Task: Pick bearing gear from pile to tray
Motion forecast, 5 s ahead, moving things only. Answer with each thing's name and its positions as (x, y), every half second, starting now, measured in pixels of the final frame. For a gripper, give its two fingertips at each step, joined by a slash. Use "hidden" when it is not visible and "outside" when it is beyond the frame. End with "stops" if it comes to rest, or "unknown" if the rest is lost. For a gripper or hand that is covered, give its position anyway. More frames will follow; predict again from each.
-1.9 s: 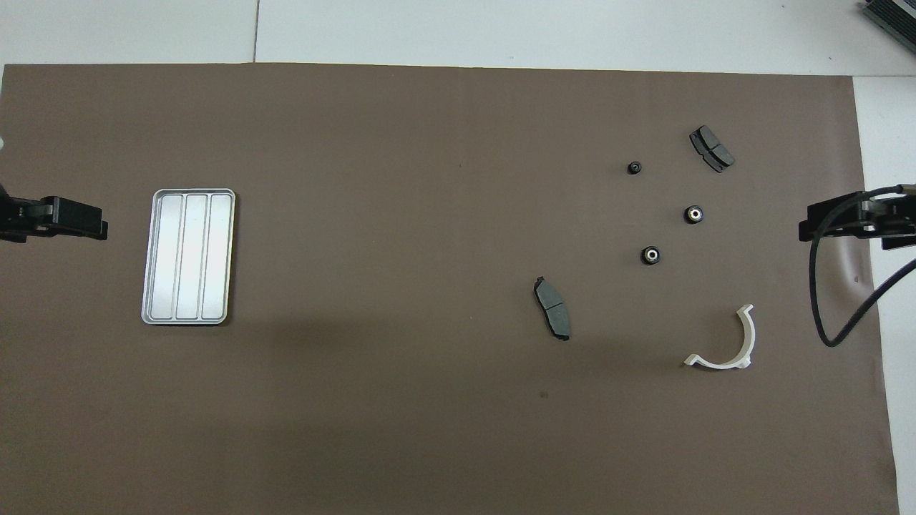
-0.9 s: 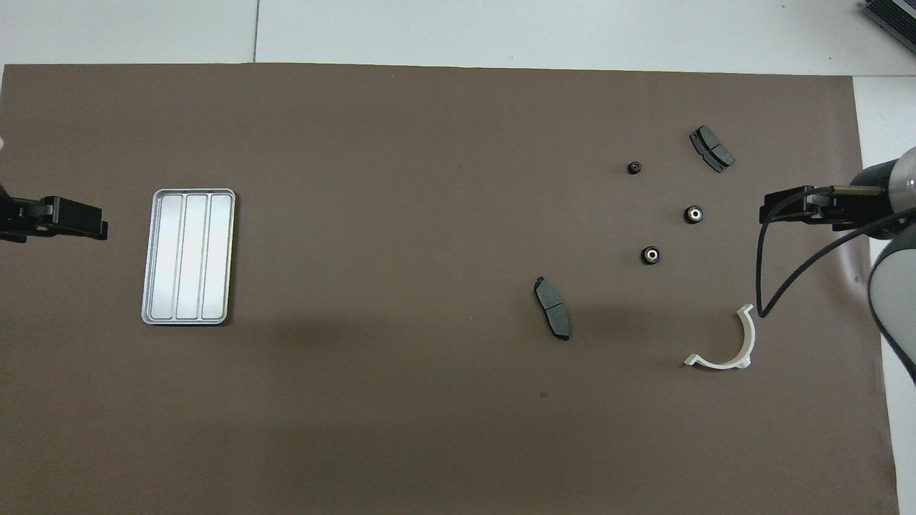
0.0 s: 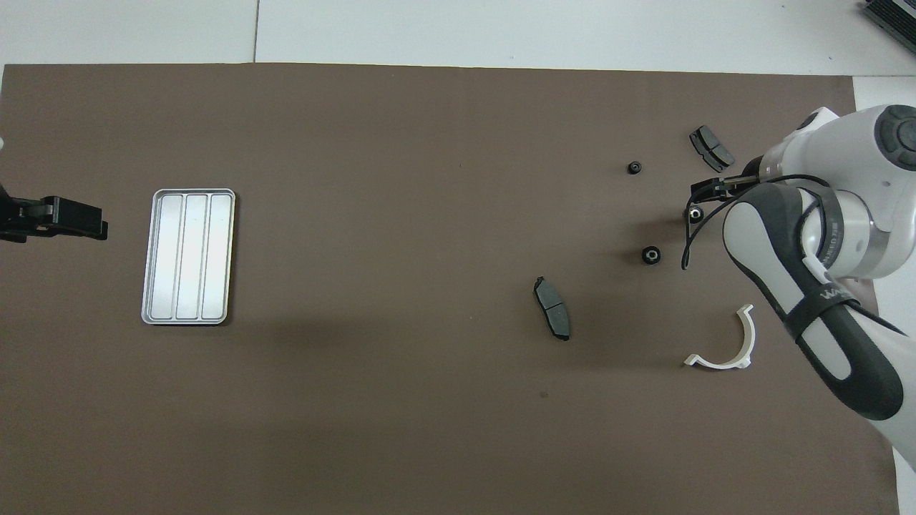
black bearing gear with silver centre: (693, 215) (693, 215) (693, 215) (693, 214) (693, 213) hidden hidden hidden hidden hidden (449, 263)
robot's left gripper: (97, 229)/(20, 232) (97, 229)/(20, 232) (112, 229)/(35, 229) (108, 227)/(32, 220) (98, 226)/(21, 219) (80, 219)/(3, 214) (84, 216)/(6, 211) (145, 237)/(73, 227) (205, 237)/(136, 235) (256, 217)/(192, 224) (353, 198)/(294, 209)
robot's right gripper: (748, 193)/(697, 197) (728, 208)/(680, 213) (715, 214)/(681, 218) (704, 215)/(685, 217) (704, 211)/(686, 213) (636, 194)/(617, 191) (520, 208)/(501, 200) (438, 260)/(421, 253) (457, 261)/(440, 254) (477, 261)/(435, 243) (578, 215)/(526, 202)

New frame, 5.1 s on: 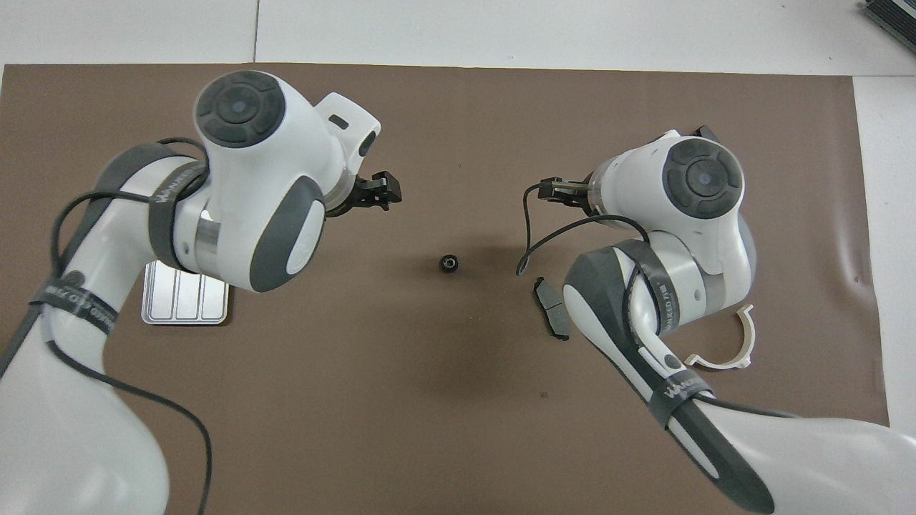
black bearing gear with silver centre: (449, 263) (449, 263) (449, 263) hidden hidden hidden hidden hidden (296, 202) (224, 225) (200, 238)
robot's left gripper: (384, 201)/(327, 212) (453, 222)/(400, 230) (463, 221)/(413, 229) (477, 247)/(430, 252) (471, 247)/(428, 252) (465, 250)/(429, 255) (455, 251)/(437, 253) (448, 245)/(434, 247) (342, 189)/(328, 192) (212, 210)/(197, 209) (216, 226)/(192, 223)
robot's right gripper: (609, 204)/(555, 194) (672, 178)/(619, 177) (663, 169)/(612, 166) (669, 172)/(620, 169) (662, 162)/(613, 163) (659, 157)/(615, 157) (662, 157)/(626, 157) (656, 164)/(620, 165) (651, 165)/(622, 165) (645, 165)/(624, 165) (642, 164)/(630, 164)

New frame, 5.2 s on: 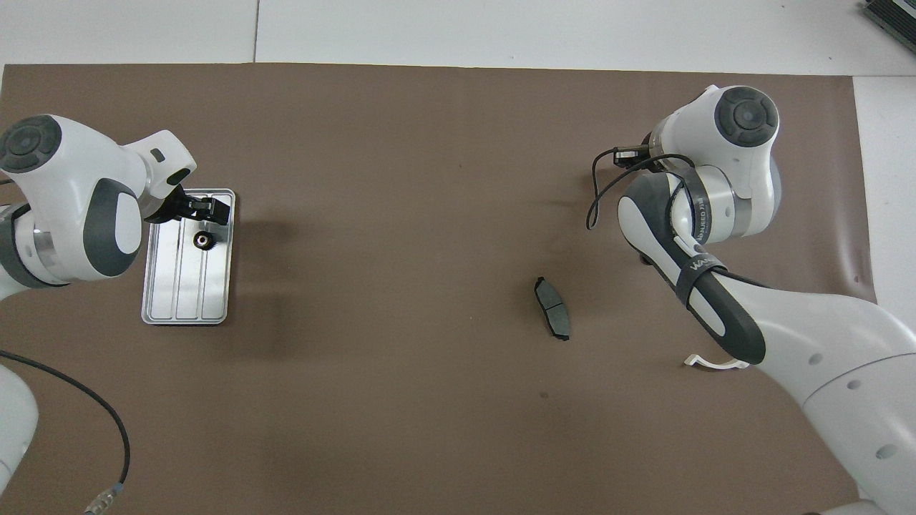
robot's left gripper: (221, 215)/(180, 212) (292, 189)/(239, 194) (363, 209)/(308, 219) (312, 198)/(259, 213) (320, 207)/(269, 222) (399, 221)/(354, 236) (447, 245)/(408, 255) (451, 261)/(417, 268) (448, 265)/(422, 271) (441, 267)/(428, 270) (436, 263)/(424, 266)
robot's right gripper: (641, 162)/(629, 162) (578, 175)/(565, 174) (494, 216)/(482, 212) (455, 250)/(443, 246) (454, 271)/(429, 262) (523, 238)/(473, 220) (630, 198)/(576, 189) (673, 204)/(621, 207) (676, 233)/(628, 240) (673, 245)/(634, 251) (670, 255)/(633, 261)

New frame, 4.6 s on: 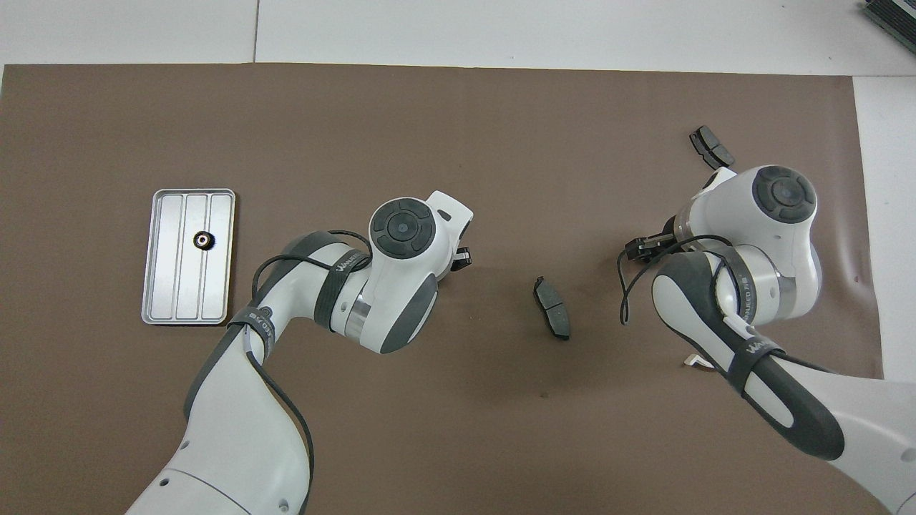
small black bearing gear: hidden hidden (328, 220) (250, 244) (183, 266) (182, 276) (182, 276) hidden hidden hidden (182, 276)
black bearing gear with silver centre: (650, 256) (650, 256) (650, 256) (650, 256) (650, 256) (650, 255) hidden hidden hidden (442, 266) (442, 266)
robot's left gripper: (441, 267)/(428, 270) (431, 258)/(418, 261) (333, 213)/(319, 216) (227, 231)/(214, 229) (185, 263)/(172, 258) (199, 253)/(153, 236) (285, 244)/(231, 241) (295, 246)/(241, 246) (314, 237)/(259, 242) (363, 218)/(318, 231) (429, 224)/(390, 234)
robot's right gripper: (672, 246)/(635, 253) (670, 255)/(633, 262) (671, 257)/(634, 264) (670, 254)/(634, 261) (663, 257)/(644, 260) (661, 252)/(643, 254) (599, 237)/(580, 234) (503, 251)/(486, 245) (449, 274)/(432, 267) (477, 267)/(433, 249) (590, 214)/(537, 201)

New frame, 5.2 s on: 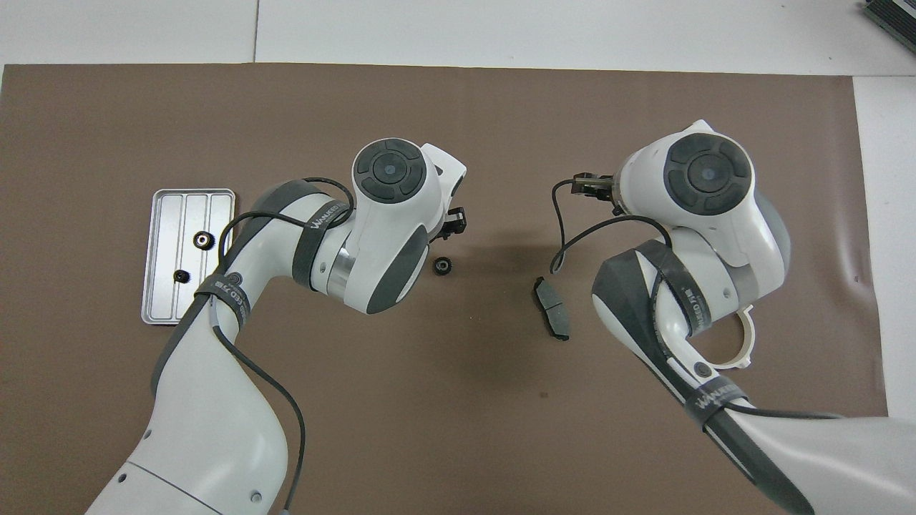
black bearing gear with silver centre: (442, 266) (442, 266) hidden hidden hidden hidden (301, 205) (201, 224) (183, 232) stops
robot's left gripper: (443, 231)/(404, 239) (451, 241)/(415, 247) (461, 253)/(426, 258) (457, 259)/(426, 263) (453, 260)/(436, 262) (421, 230)/(403, 234) (301, 196)/(283, 201) (201, 218)/(183, 217) (189, 225)/(167, 222) (173, 204)/(118, 198) (99, 217)/(30, 209)
robot's right gripper: (648, 196)/(591, 188) (732, 184)/(670, 178) (847, 217)/(775, 208) (910, 233)/(829, 224) (901, 233)/(821, 225) (892, 234)/(812, 228) (885, 240)/(807, 233) (882, 244)/(806, 235) stops

